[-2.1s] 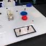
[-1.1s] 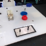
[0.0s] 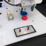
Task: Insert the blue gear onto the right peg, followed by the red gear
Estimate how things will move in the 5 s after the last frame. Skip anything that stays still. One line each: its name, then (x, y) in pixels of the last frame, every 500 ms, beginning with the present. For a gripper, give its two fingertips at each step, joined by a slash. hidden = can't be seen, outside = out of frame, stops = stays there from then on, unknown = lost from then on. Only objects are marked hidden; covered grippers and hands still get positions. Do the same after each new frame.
blue gear: (24, 14) (24, 14) (24, 13) (25, 13) (27, 12) (28, 12) (29, 12) (31, 15) (31, 20) (31, 25) (31, 27)
gripper: (17, 14)/(28, 12) (16, 18)/(26, 15) (17, 18)/(26, 15) (18, 17)/(25, 16) (19, 16)/(26, 14) (19, 15)/(27, 13) (19, 16)/(28, 14) (20, 21)/(30, 18) (19, 29)/(30, 26) (20, 36)/(31, 33) (20, 36)/(30, 33)

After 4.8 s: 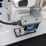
blue gear: (31, 27) (31, 26) (30, 26) (30, 26) (29, 28) (29, 29) (28, 29) stops
gripper: (20, 36)/(30, 34) (19, 34)/(30, 32) (19, 34)/(30, 32) (19, 35)/(29, 32) (19, 36)/(29, 34) (19, 39)/(29, 36) (18, 37)/(33, 33) (18, 29)/(34, 24) (18, 21)/(32, 18) (17, 19)/(29, 16) (16, 20)/(27, 17)

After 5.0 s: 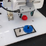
red gear: (25, 18) (25, 18) (25, 18) (25, 18) (27, 15) (28, 14) (30, 17) (32, 20) (32, 23) (31, 24) (30, 25)
gripper: (16, 20)/(27, 17) (15, 22)/(26, 19) (16, 22)/(26, 19) (18, 21)/(24, 20) (19, 19)/(25, 17) (19, 19)/(25, 17) (21, 21)/(28, 19) (22, 26)/(29, 24) (22, 31)/(30, 29) (21, 33)/(29, 31) (21, 32)/(28, 30)

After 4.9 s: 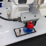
red gear: (30, 25) (30, 25) (30, 25) (30, 25) (29, 25) (29, 25) (29, 25) (29, 25) (29, 25) stops
gripper: (21, 32)/(28, 30) (20, 31)/(28, 29) (20, 31)/(27, 30) (20, 31)/(27, 29) (19, 31)/(26, 30) (19, 32)/(26, 30) (19, 32)/(27, 30) (19, 32)/(27, 30) (19, 31)/(27, 29) (19, 31)/(26, 30) (19, 31)/(26, 30)

